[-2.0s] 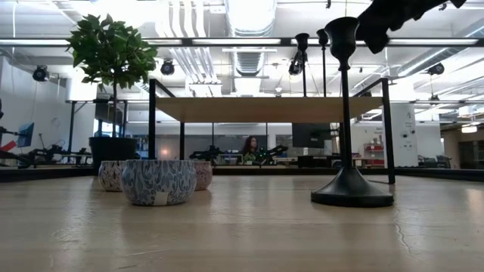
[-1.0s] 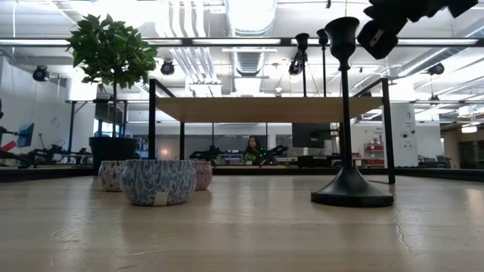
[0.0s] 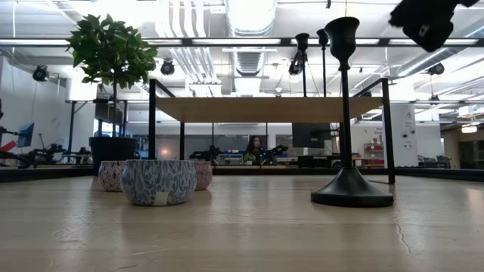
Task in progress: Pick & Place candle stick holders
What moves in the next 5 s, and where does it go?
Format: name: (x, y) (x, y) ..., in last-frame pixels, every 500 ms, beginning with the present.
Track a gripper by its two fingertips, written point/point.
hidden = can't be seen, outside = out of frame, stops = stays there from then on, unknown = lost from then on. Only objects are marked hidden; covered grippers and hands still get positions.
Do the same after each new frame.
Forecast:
black candlestick holder: (349, 113) (349, 113) (349, 113) (349, 113) (349, 113) (347, 113) (348, 113) (347, 113) (342, 71) (333, 23) (343, 15)
robot's right gripper: (395, 19)/(392, 25) (389, 80)/(387, 83) (404, 82)/(398, 93) (385, 101)/(379, 110) (357, 103)/(355, 110) (342, 97)/(341, 102) (339, 93)/(338, 97) (338, 94)/(338, 95) (336, 66)/(336, 66) outside outside

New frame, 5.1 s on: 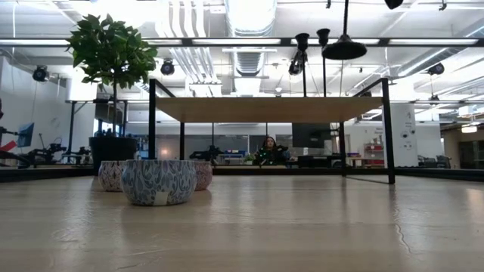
black candlestick holder: (346, 15) (339, 32) (336, 47) (338, 58) (339, 62) stops
robot's right gripper: outside (332, 25)/(332, 25) (332, 41)/(332, 41) (334, 50)/(334, 50) (335, 55)/(335, 55) (336, 57)/(336, 57) (336, 58)/(337, 59) (335, 56)/(338, 60) (355, 55)/(358, 60) outside/(398, 10) outside

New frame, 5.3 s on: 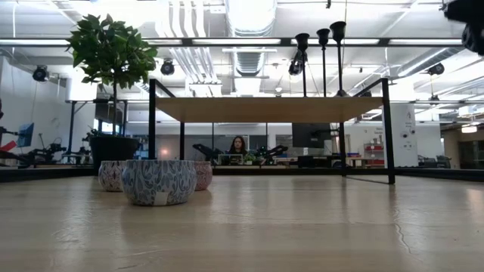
robot's left gripper: outside outside outside outside outside (206, 12)/(213, 6) outside (187, 1)/outside (156, 26)/outside (146, 46)/(155, 12) (169, 83)/(198, 56)
robot's right gripper: (452, 7)/(447, 12) (449, 59)/(449, 59) (444, 91)/(444, 91) (443, 96)/(443, 96) stops

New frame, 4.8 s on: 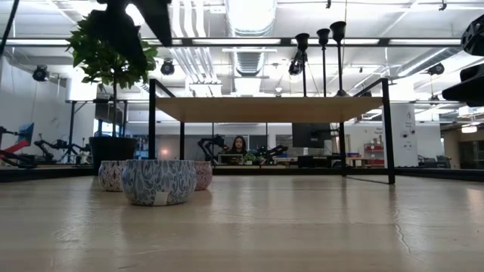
robot's left gripper: (151, 72)/(174, 46) (186, 95)/(219, 69) (182, 104)/(217, 79) (181, 123)/(214, 106) (181, 140)/(212, 130) (183, 154)/(211, 150) (185, 163)/(211, 163) (184, 173)/(209, 177) (183, 181)/(207, 188) (189, 181)/(212, 188) (185, 190)/(207, 198)

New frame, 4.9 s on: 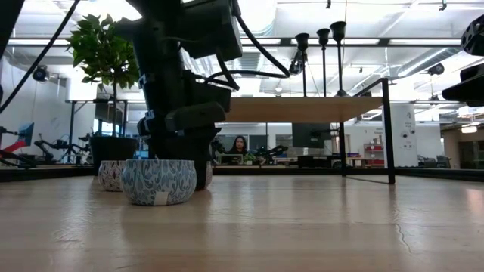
pink patterned candle tin: (190, 175) (190, 175) (190, 175) (191, 175) (191, 174) (192, 166) (198, 132) (209, 99) (218, 80) (220, 73) (220, 78)
robot's left gripper: (185, 188)/(207, 196) (187, 191)/(210, 198) (188, 192)/(209, 197) (188, 192)/(208, 197) (190, 189)/(209, 195) (191, 182)/(210, 187) (198, 148)/(215, 150) (210, 118)/(225, 114) (216, 100)/(231, 92) (219, 90)/(234, 79) (218, 94)/(232, 87)

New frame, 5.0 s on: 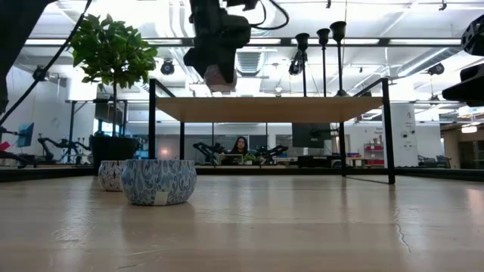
pink patterned candle tin: (220, 78) (211, 90) (208, 94) (205, 98) (204, 101) hidden hidden hidden hidden hidden hidden
robot's left gripper: (218, 94)/(232, 87) (210, 101)/(222, 97) (204, 104)/(216, 101) (205, 107)/(217, 105) (204, 111)/(215, 108) (205, 113)/(216, 110) (205, 116)/(216, 114) (205, 117)/(218, 113) (206, 116)/(220, 112) (205, 113)/(219, 109) (210, 94)/(224, 89)

